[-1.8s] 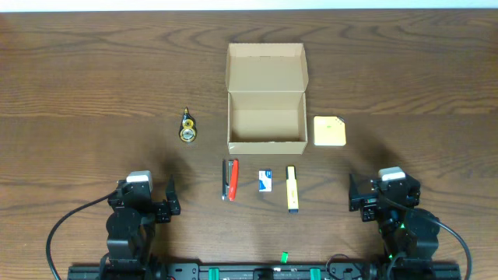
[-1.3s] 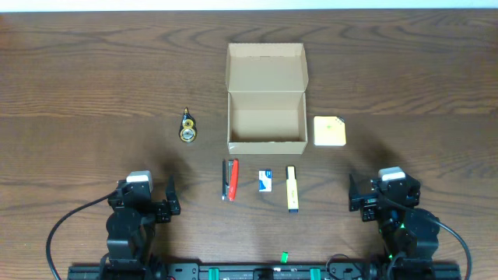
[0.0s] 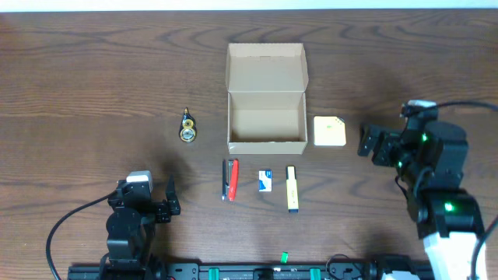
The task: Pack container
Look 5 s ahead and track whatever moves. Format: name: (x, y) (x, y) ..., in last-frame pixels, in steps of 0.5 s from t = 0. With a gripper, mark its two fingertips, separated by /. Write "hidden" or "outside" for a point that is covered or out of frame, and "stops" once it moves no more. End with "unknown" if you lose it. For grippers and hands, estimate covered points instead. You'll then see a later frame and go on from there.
robot's right gripper: (361, 123)/(403, 128) (363, 112)/(403, 123) (353, 124)/(391, 138) (354, 134)/(393, 146) (345, 151)/(382, 163) (340, 141)/(376, 152) (334, 136)/(369, 140) (318, 126)/(352, 122) (317, 124)/(351, 124) (312, 122)/(345, 123) (313, 125)/(345, 125)

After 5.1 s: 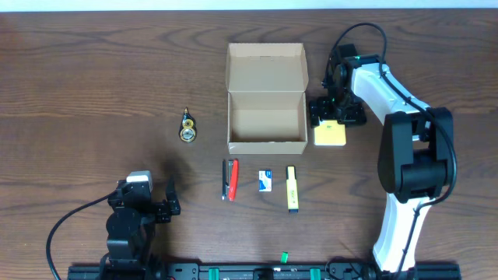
yellow sticky note pad: (329, 131) (331, 131) (331, 136) (336, 128) (341, 119) (324, 109) (292, 97) (272, 102) (275, 109) (280, 117) (280, 119)
robot's right gripper: (313, 125)/(345, 125) (317, 126)/(343, 126) (318, 130)/(345, 131) (320, 123)/(348, 123) (326, 115)/(355, 115) (310, 97)/(342, 94) (264, 84)/(295, 80) (254, 95)/(283, 96) (261, 100)/(290, 101) (266, 108)/(295, 109) (268, 113)/(295, 113)

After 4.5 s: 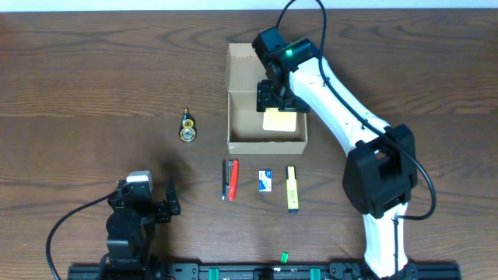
robot's right gripper: (266, 108)/(295, 109) (268, 113)/(295, 113) (263, 112)/(299, 111) (260, 113)/(296, 111) (251, 92)/(293, 86) (267, 72)/(316, 76) (294, 115)/(338, 108) (312, 159)/(356, 158) (286, 195)/(325, 206) (289, 183)/(323, 206) (282, 185)/(316, 203)

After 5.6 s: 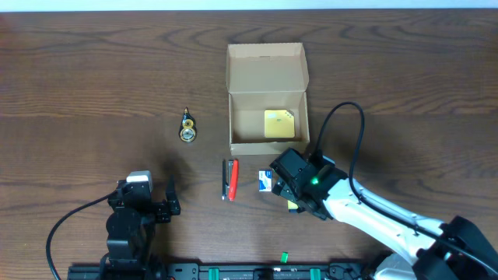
yellow highlighter: (292, 189) (292, 189) (292, 189) (294, 190) (296, 191) (300, 195) (310, 197) hidden hidden hidden hidden
robot's right gripper: (284, 186)/(315, 204) (282, 185)/(309, 204) (283, 189)/(307, 206) (291, 197)/(295, 200) (291, 199)/(296, 202) (295, 202)/(300, 205) (304, 203)/(309, 206) (300, 164)/(305, 166) (292, 117)/(298, 118) (279, 113)/(285, 113) (286, 114)/(292, 114)

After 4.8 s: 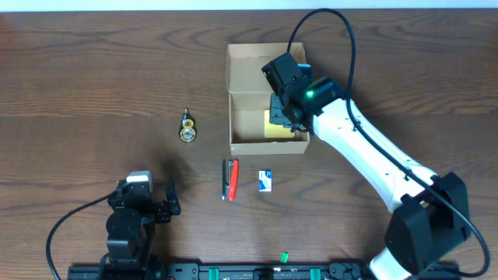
yellow highlighter: hidden (289, 111) (288, 115) (285, 119) (283, 122) (282, 124) (282, 124) hidden (282, 124) stops
robot's right gripper: (286, 111)/(292, 112) (285, 118)/(291, 118) (284, 121)/(290, 121) (283, 127)/(289, 127) (278, 125)/(290, 125) (274, 114)/(285, 114) (275, 99)/(284, 99) (292, 126)/(312, 126) (279, 176)/(315, 173) (267, 190)/(299, 190) (258, 193)/(291, 191)

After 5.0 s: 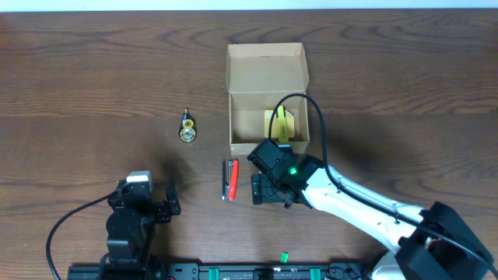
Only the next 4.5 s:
robot's right gripper: (258, 193)/(291, 191) (254, 190)/(286, 188) (252, 194)/(283, 190) (255, 202)/(283, 187) (250, 196)/(276, 179) (249, 194)/(273, 176) (250, 195)/(273, 176) (251, 194)/(271, 177) (253, 193)/(272, 180) (255, 194)/(270, 184)

